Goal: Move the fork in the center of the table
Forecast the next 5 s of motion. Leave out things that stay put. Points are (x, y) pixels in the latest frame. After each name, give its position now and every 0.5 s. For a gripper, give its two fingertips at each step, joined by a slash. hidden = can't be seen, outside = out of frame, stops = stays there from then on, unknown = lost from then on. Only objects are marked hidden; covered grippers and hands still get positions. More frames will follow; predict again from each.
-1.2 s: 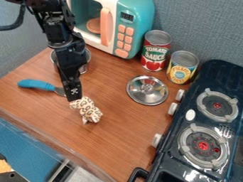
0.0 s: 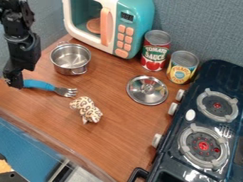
fork with blue handle: (47, 87) (48, 86) (49, 85) (50, 84) (46, 80) (39, 79) (35, 89) (49, 95) (65, 98) (84, 103) (102, 110)
leopard plush toy: (87, 109) (87, 109) (87, 109) (87, 109) (87, 109) (87, 109) (87, 109) (88, 110) (98, 112) (115, 119) (133, 129)
black robot gripper: (14, 88)/(22, 82) (19, 88)/(25, 82) (24, 87)/(28, 82) (29, 87)/(32, 82) (24, 83)/(27, 78) (14, 82)/(18, 76) (10, 90)/(15, 84) (26, 95)/(30, 89) (44, 99)/(48, 93) (63, 104)/(68, 98) (81, 111)/(86, 104)

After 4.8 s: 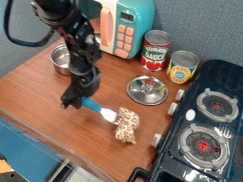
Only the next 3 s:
fork with blue handle: (96, 107) (105, 112) (92, 106) (81, 110) (78, 113) (76, 114) (75, 114)
leopard plush toy: (127, 125) (137, 131) (124, 125) (120, 122) stops
black robot gripper: (75, 108)/(80, 102) (85, 112)/(89, 105) (71, 107)/(76, 101) (60, 112)/(65, 105) (51, 109)/(56, 105) (42, 102)/(49, 103) (37, 99)/(44, 101)

